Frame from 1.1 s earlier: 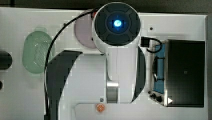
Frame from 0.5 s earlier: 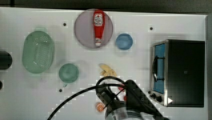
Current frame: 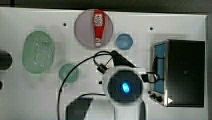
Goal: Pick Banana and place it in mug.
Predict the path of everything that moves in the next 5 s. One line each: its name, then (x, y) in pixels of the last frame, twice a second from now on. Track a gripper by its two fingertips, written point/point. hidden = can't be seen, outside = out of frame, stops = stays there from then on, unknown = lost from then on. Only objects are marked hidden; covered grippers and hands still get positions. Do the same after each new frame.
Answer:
yellow peeled toy banana: (108, 71) (108, 71) (108, 71) (108, 71) (108, 71) (108, 68) (105, 64) (62, 75) hidden hidden hidden
gripper: (121, 84)/(105, 71) (122, 80)/(108, 72) (120, 74)/(107, 72) (115, 78)/(104, 77) (113, 72)/(107, 72) (116, 72)/(110, 72) (110, 67)/(101, 66) (68, 86)/(61, 84) (60, 84)/(53, 81) (71, 83)/(65, 80) (73, 80)/(60, 72)

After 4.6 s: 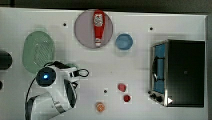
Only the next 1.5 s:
gripper: (72, 83)/(65, 79) (73, 79)/(60, 71) (79, 73)/(65, 62) (110, 71)/(95, 52)

